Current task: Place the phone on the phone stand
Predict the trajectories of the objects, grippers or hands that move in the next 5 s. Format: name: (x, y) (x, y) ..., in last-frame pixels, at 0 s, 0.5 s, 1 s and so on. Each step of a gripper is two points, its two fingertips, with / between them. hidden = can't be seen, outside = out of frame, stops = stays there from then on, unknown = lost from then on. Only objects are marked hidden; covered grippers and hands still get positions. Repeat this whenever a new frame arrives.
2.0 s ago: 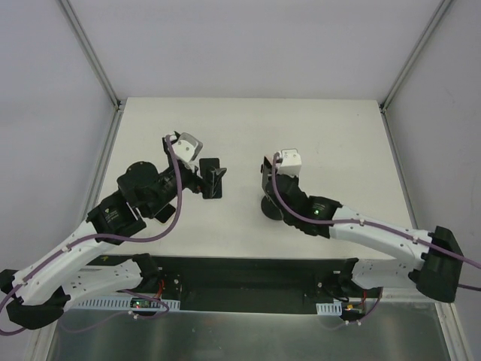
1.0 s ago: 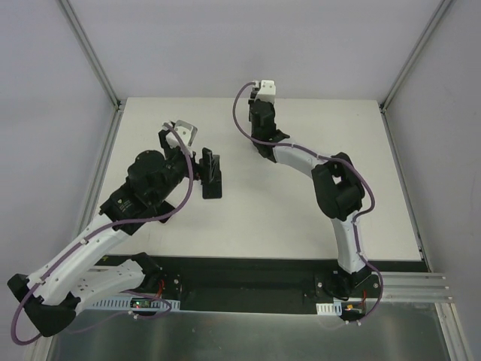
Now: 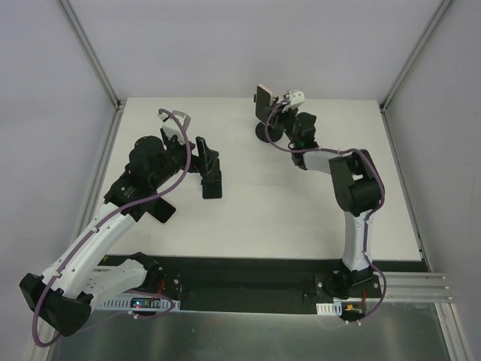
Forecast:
phone in pink case: (264, 104) (290, 96) stops
black round-base phone stand: (267, 122) (290, 113) stops
black folding phone stand: (211, 178) (211, 178) (211, 178) (211, 178) (211, 178) (211, 178) (211, 178) (214, 171) (264, 158) (309, 140) (315, 129)
robot's left gripper: (196, 144)/(218, 151) (203, 147)/(223, 155) (204, 148)/(226, 156) (197, 144)/(219, 152) (169, 143)/(197, 145) (136, 145)/(167, 137) (136, 145)/(167, 137) (138, 144)/(168, 137) (143, 144)/(173, 138) (150, 143)/(179, 139) (154, 143)/(181, 140)
robot's right gripper: (268, 106)/(273, 105) (294, 97)/(298, 95) (288, 115)/(303, 109) (291, 121)/(313, 125) (213, 175)/(235, 168) (193, 174)/(218, 170) (202, 173)/(224, 169) (218, 163)/(219, 163) (276, 150)/(276, 150) (316, 135)/(317, 135) (321, 125)/(321, 125)

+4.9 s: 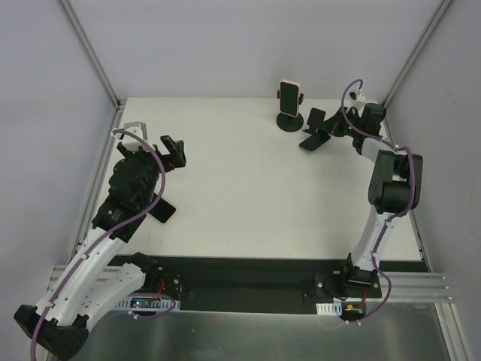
black phone in cream case: (158, 207) (158, 207) (158, 207) (158, 207) (158, 207) (158, 207) (157, 206) (165, 187) (204, 172) (213, 175) (213, 177)
robot's left gripper: (153, 143)/(181, 140) (157, 143)/(184, 141) (157, 143)/(186, 140) (152, 188)/(178, 175) (137, 214)/(154, 193) (147, 215)/(161, 196) (153, 212)/(160, 199) (153, 193)/(165, 181) (200, 166)/(216, 170) (205, 169)/(220, 179) (204, 169)/(220, 179)
robot's right gripper: (321, 124)/(321, 124) (321, 129)/(324, 129) (328, 133)/(342, 137) (250, 166)/(270, 160) (252, 164)/(272, 156) (259, 160)/(279, 152) (259, 158)/(279, 150) (252, 162)/(270, 155) (237, 154)/(249, 153) (224, 162)/(232, 161) (219, 167)/(231, 162)

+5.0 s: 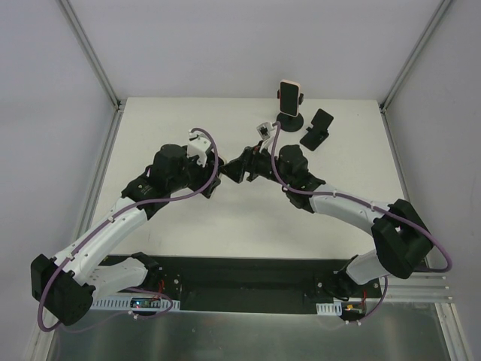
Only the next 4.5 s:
black phone in cream case: (213, 177) (210, 179) (303, 141) (325, 117) (323, 116) (319, 118) (319, 118) (320, 118) stops
robot's left gripper: (204, 169)/(220, 179) (204, 171)/(219, 181) (201, 161)/(223, 174) (201, 159)/(222, 169) (204, 156)/(224, 166) (207, 158)/(226, 168) (207, 159)/(226, 168) (208, 159)/(226, 169) (207, 159)/(226, 168) (201, 154)/(222, 164)
robot's right gripper: (219, 167)/(231, 162) (215, 165)/(216, 164) (310, 128)/(311, 128) (338, 103)/(339, 103) (326, 112)/(327, 110) (324, 110)/(326, 109) (327, 111)/(328, 110) (326, 110)/(329, 108) (329, 108)/(341, 102) (341, 110)/(369, 110)

